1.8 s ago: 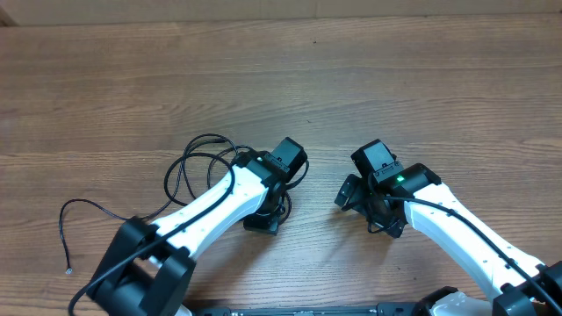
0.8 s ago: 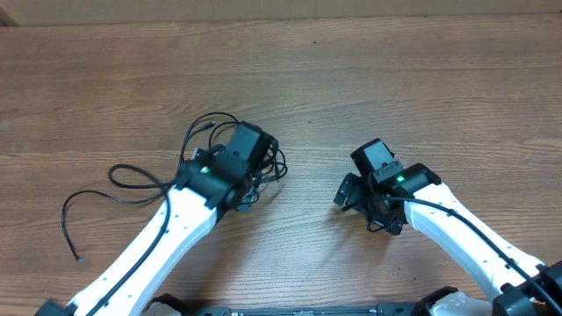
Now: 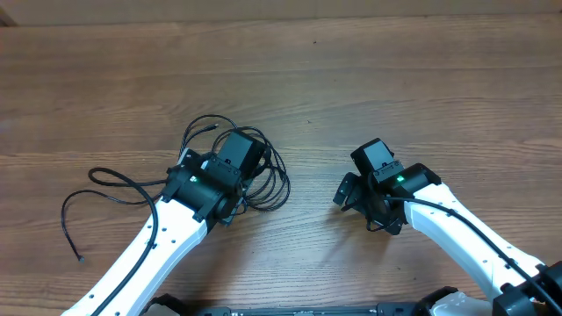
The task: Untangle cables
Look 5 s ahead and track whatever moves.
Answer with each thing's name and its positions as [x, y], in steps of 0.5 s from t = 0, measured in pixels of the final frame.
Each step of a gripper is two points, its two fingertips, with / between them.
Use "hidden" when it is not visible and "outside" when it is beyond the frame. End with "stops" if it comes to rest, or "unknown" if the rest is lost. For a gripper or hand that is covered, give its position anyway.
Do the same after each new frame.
short black cable: [262, 171] [262, 171] [262, 171] [262, 172] [260, 173] [259, 174] [273, 171] [306, 162] [351, 155] [424, 152] [392, 154]
long black USB cable: [184, 182] [184, 182] [184, 182] [184, 181] [184, 183] [184, 185] [187, 183] [193, 179] [214, 177] [272, 180] [270, 180]
long black cable: [244, 160] [244, 160] [244, 160] [245, 160] [244, 159] [240, 155] [238, 151] [235, 144] [236, 140] [247, 146] [267, 174]
robot's left gripper: [222, 203]/[241, 166] [219, 203]/[240, 164] [231, 199]/[248, 161] [240, 191]/[242, 174] [227, 152]/[227, 152] [215, 121]/[215, 121] [227, 118]/[227, 118] [209, 99]/[209, 99] [138, 106]/[139, 106] [39, 124]/[39, 124] [26, 143]/[26, 141]
robot's right gripper: [342, 198]/[379, 218] [342, 198]/[379, 218] [342, 198]/[379, 218] [342, 198]/[379, 219] [339, 192]/[375, 212] [306, 183]/[340, 196] [260, 185]/[282, 174] [284, 174]/[285, 174] [414, 146]/[414, 146] [476, 160]/[476, 160] [425, 147]/[425, 147]

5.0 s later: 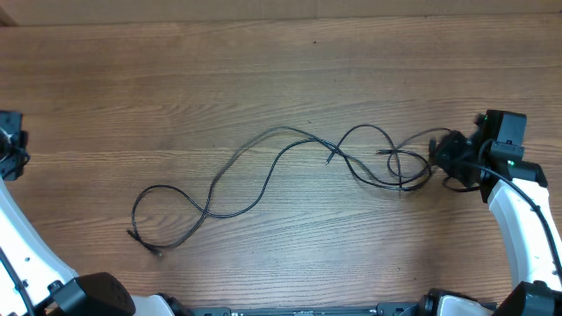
short black cable: [393, 154] [373, 156] [379, 159] [386, 165] [386, 165] [386, 165] [386, 165] [377, 148] [364, 127] [347, 113] [338, 98]
long black USB cable: [270, 180] [262, 180] [252, 180] [250, 181] [250, 181] [250, 181] [250, 181] [248, 180] [246, 178] stops
long black cable: [268, 174] [259, 174] [265, 174] [268, 174] [268, 174] [268, 174] [268, 174] [265, 172] [261, 169] [257, 168] [255, 167]
robot's left gripper: [22, 145]/[22, 144] [89, 130]/[111, 89] [137, 126]/[167, 89] [150, 125]/[186, 92] [150, 125]/[185, 92] [148, 125]/[183, 92] [147, 125]/[183, 92] [147, 125]/[183, 92] [147, 125]/[183, 92] [151, 124]/[187, 92] [190, 119]/[233, 98]
robot's right gripper: [430, 149]/[430, 149] [356, 143]/[371, 144] [404, 140]/[439, 162] [402, 151]/[435, 175] [401, 155]/[431, 184] [379, 149]/[401, 155] [382, 160]/[392, 162] [387, 164]/[387, 164] [369, 126]/[369, 126] [344, 106]/[344, 106] [347, 85]/[347, 85]

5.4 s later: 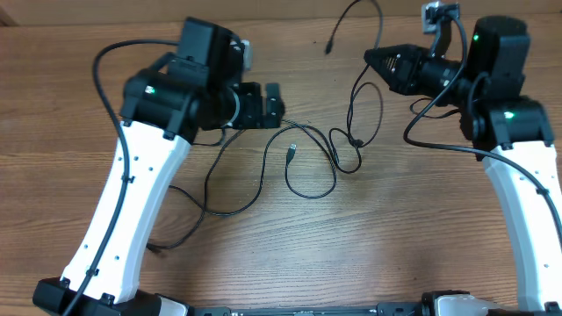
short black cable: [362, 75] [378, 75] [379, 79] [420, 98] [411, 98] [401, 100] [400, 101] [400, 101] [399, 101] [395, 102] [385, 107]
robot's left gripper: [233, 113]/[280, 108] [288, 111]/[332, 112] [330, 142]/[355, 137] [380, 153]/[380, 153] [393, 156]/[398, 156] [361, 146]/[389, 144] [355, 116]/[373, 112] [343, 111]/[367, 112] [354, 103]/[374, 111] [354, 116]/[362, 121] [325, 121]/[325, 121]
robot's right gripper: [368, 57]/[368, 57] [380, 48]/[380, 48] [389, 52]/[389, 52] [449, 65]/[449, 65] [440, 75]/[440, 75] [431, 91]/[442, 96] [426, 116]/[443, 125] [426, 121]/[444, 130] [426, 121]/[445, 130] [426, 121]/[445, 130] [424, 115]/[447, 126]

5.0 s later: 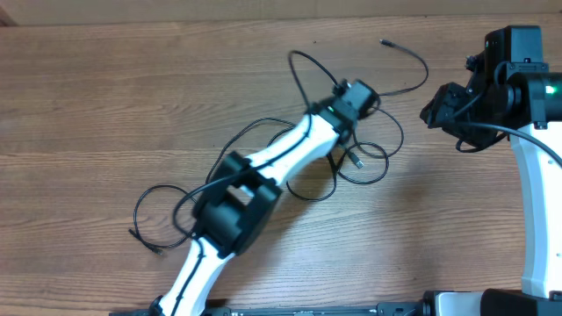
short black cable: [385, 107] [383, 110] [383, 110] [383, 110] [382, 111] [377, 114] [370, 117] stops
robot's left gripper: [325, 121]/[325, 121] [315, 111]/[315, 111] [265, 112]/[266, 112] [263, 115]/[267, 114] [261, 117]/[268, 115] [246, 121]/[283, 111] [256, 123]/[292, 112] [273, 129]/[307, 118] [328, 170]/[351, 160] [328, 157]/[338, 147] [320, 163]/[329, 153]
robot's right gripper: [424, 115]/[447, 126] [410, 99]/[437, 111] [350, 118]/[366, 117] [353, 139]/[365, 139] [357, 137]/[357, 137] [354, 147]/[354, 147] [345, 93]/[345, 93] [371, 126]/[384, 127] [428, 134]/[453, 149] stops

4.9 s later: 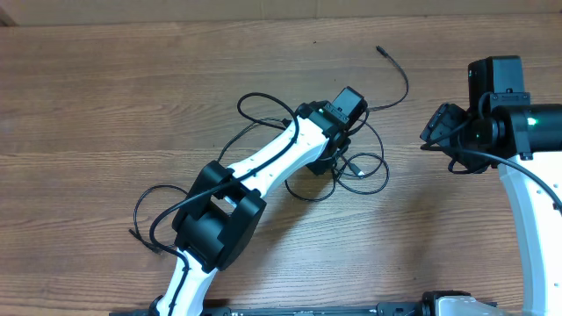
short black cable: [369, 116] [367, 117] [367, 117] [367, 117] [367, 117] [367, 117] [367, 117] [365, 118] [364, 118] [351, 125] [316, 108]
robot's left gripper: [320, 163]/[330, 153] [319, 167]/[324, 162] [314, 174]/[320, 169] [317, 172]/[325, 167] [315, 163]/[327, 157] [316, 162]/[329, 154] [316, 169]/[328, 162] [313, 172]/[322, 167] [324, 170]/[331, 167] [313, 179]/[313, 179] [294, 81]/[294, 81]

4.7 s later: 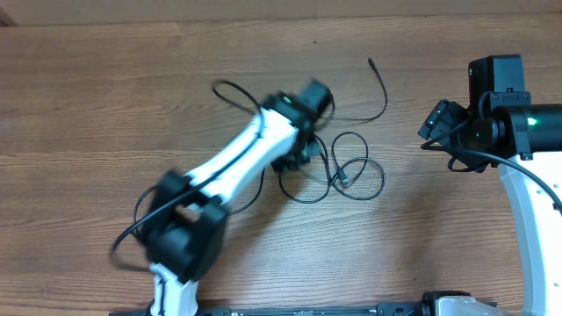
short black cable: [344, 129] [296, 93] [226, 52] [161, 38] [111, 57] [59, 59] [87, 81] [82, 101] [72, 126] stops
robot's left gripper: [295, 162]/[295, 162] [282, 53]/[282, 52] outside outside outside [35, 5]/[35, 5] [83, 76]/[83, 76] [47, 135]/[57, 96] outside/[4, 45] [65, 113]/[76, 70] [112, 134]/[145, 102]
robot's right gripper: [426, 128]/[458, 148] [422, 127]/[457, 149] [412, 127]/[448, 150] [389, 118]/[424, 142] [376, 118]/[415, 141] stops

